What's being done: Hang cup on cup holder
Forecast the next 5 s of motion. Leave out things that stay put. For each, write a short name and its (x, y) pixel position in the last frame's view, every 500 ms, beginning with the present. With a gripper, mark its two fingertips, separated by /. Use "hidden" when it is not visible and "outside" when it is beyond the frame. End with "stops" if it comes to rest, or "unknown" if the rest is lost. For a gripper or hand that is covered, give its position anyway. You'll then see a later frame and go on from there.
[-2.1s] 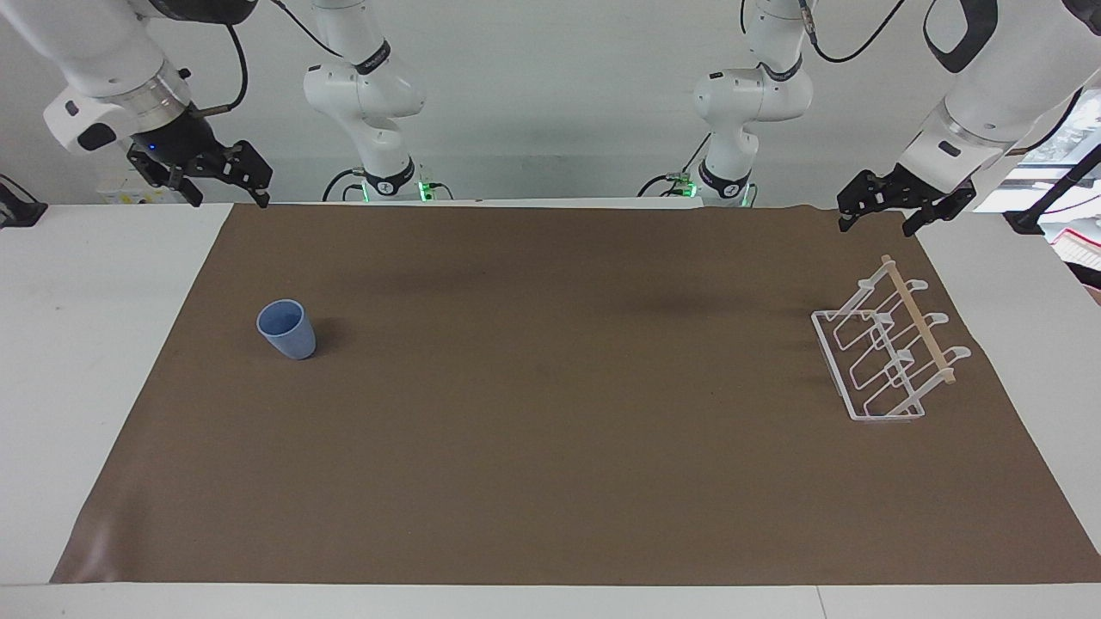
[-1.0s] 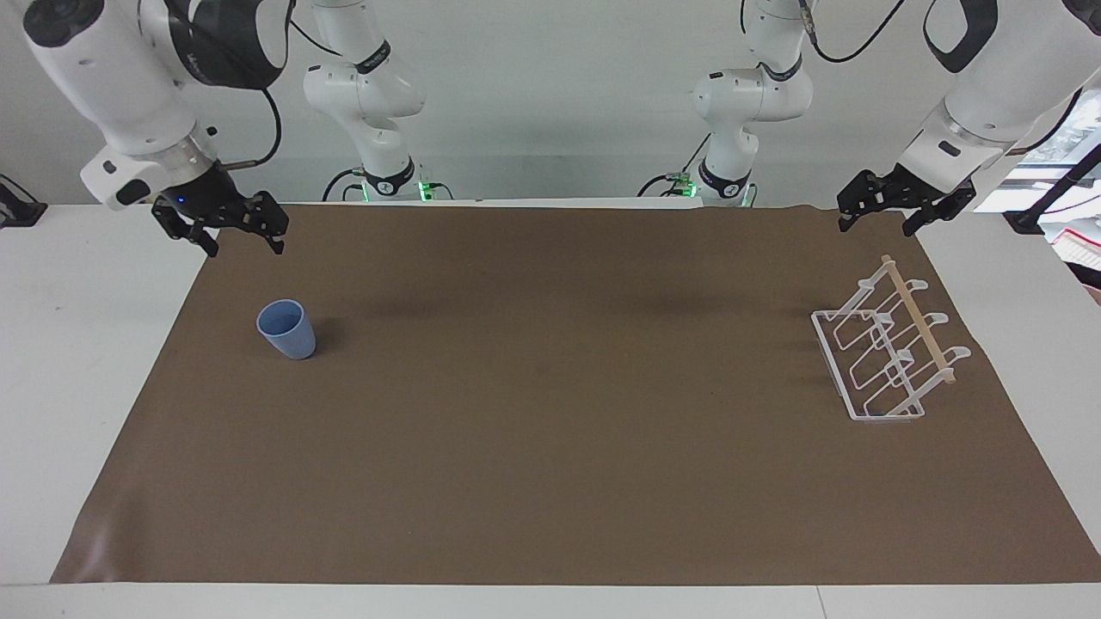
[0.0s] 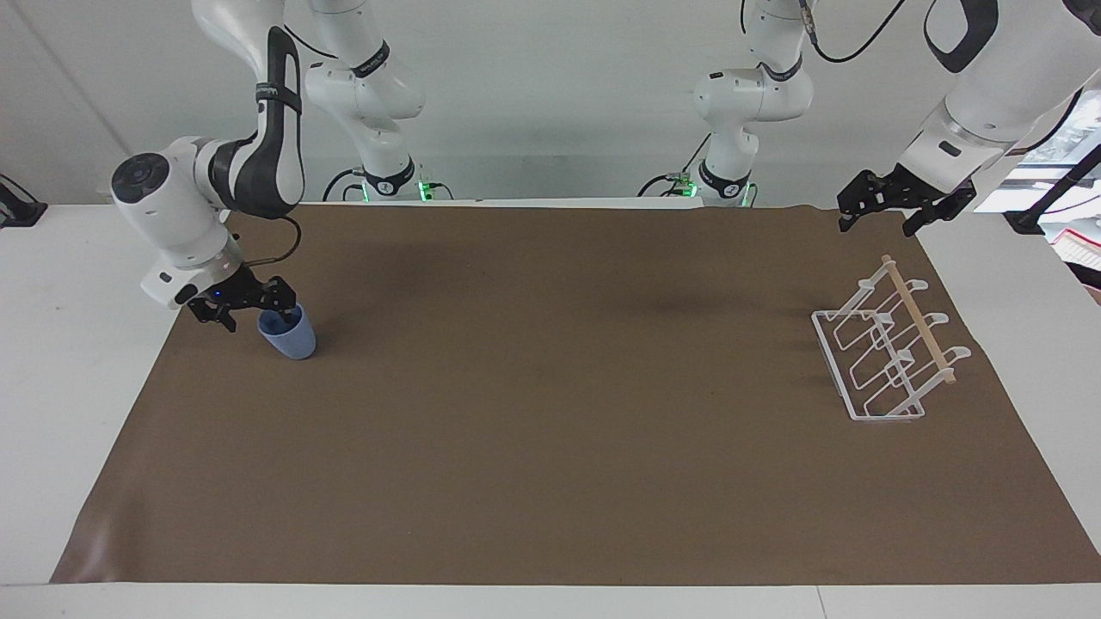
blue plastic cup: (287, 328) (287, 328) (289, 328) (305, 310) (421, 274) (490, 258) (558, 242) (623, 227) stops
robot's left gripper: (850, 226)/(911, 230) (850, 226)/(911, 230) (850, 226)/(911, 230) (848, 226)/(909, 230) (854, 231)/(910, 224) (745, 250)/(780, 222) (738, 249)/(771, 221) (738, 249)/(771, 221) (716, 246)/(747, 218) (709, 245)/(734, 214) (670, 237)/(668, 194)
robot's right gripper: (237, 328)/(288, 320) (247, 334)/(289, 327) (265, 333)/(276, 331) (281, 316)/(283, 315) (402, 287)/(404, 286) (540, 253)/(541, 252) (601, 239)/(602, 237) stops

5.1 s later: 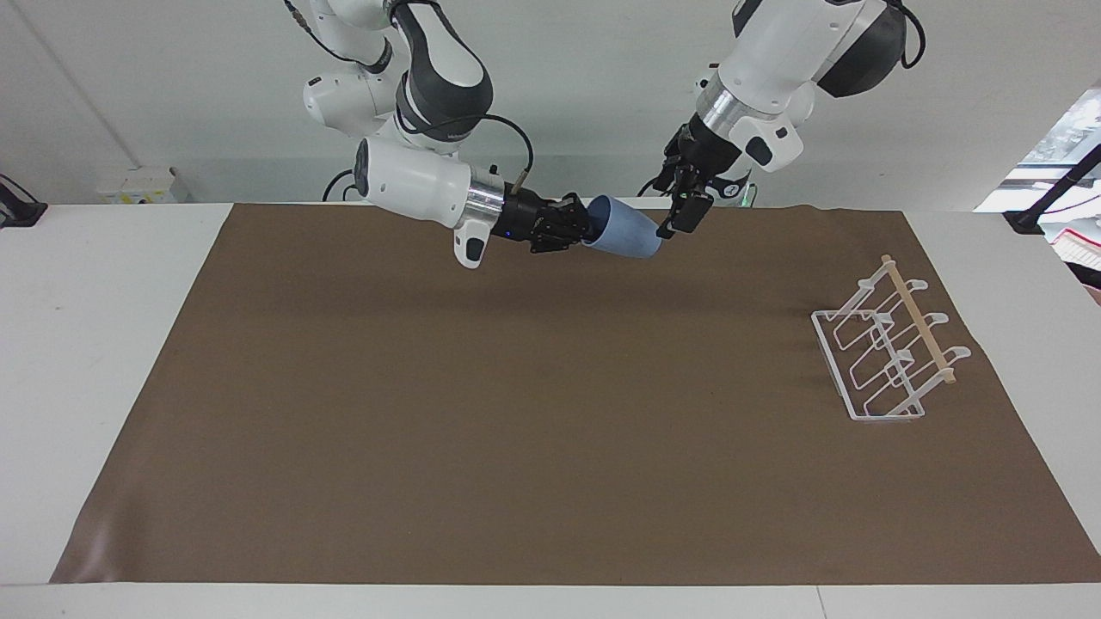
blue plastic cup: (623, 227) (623, 227) (623, 227) (619, 229) (615, 230) (610, 229) (606, 227) (675, 246) (768, 280) (857, 315) (896, 321)
robot's left gripper: (664, 235)/(660, 191) (664, 245)/(651, 199) (644, 243)/(633, 198) (628, 260)/(618, 217) (619, 261)/(612, 226) (612, 257)/(609, 224) (610, 257)/(607, 223) (673, 273)/(674, 240) (787, 302)/(796, 269) (868, 344)/(866, 303) (915, 351)/(900, 310)
robot's right gripper: (602, 240)/(603, 238) (602, 240)/(603, 238) (602, 240)/(603, 238) (601, 241)/(603, 239) (598, 244)/(599, 243) (596, 246)/(605, 238) (548, 257)/(577, 233) (416, 278)/(458, 257) (298, 285)/(351, 278) (202, 218)/(267, 221) (197, 220)/(263, 223)

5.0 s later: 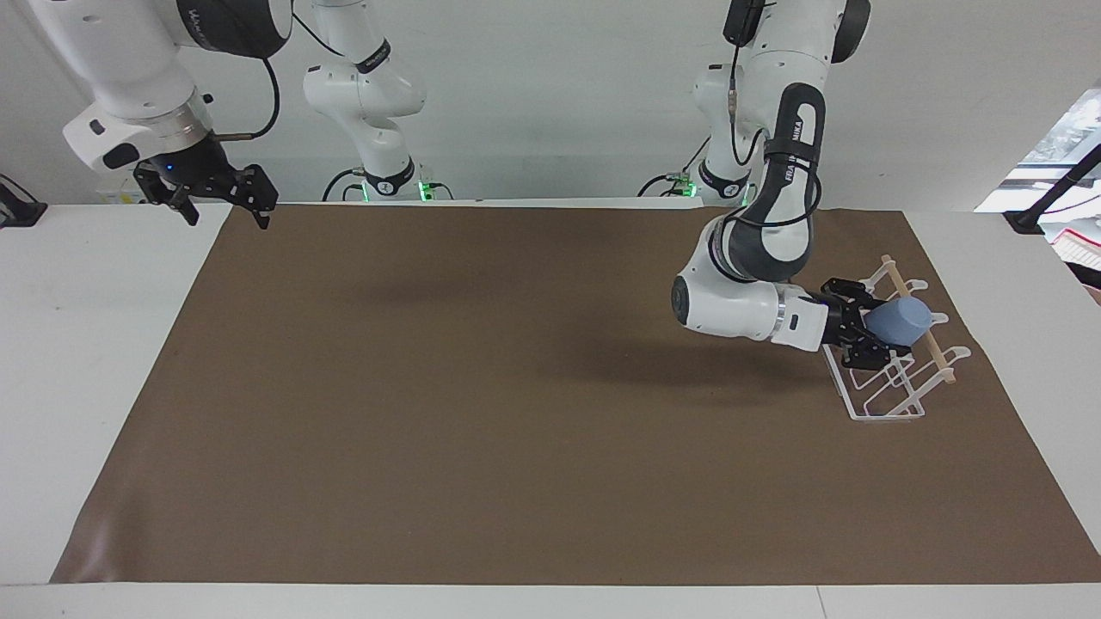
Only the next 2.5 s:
blue plastic cup: (895, 322) (912, 320) (916, 324) (921, 329) (891, 360) (885, 368)
robot's left gripper: (913, 351)/(898, 311) (931, 348)/(914, 308) (937, 352)/(921, 312) (941, 357)/(925, 316) (934, 370)/(917, 321) (912, 382)/(898, 332)

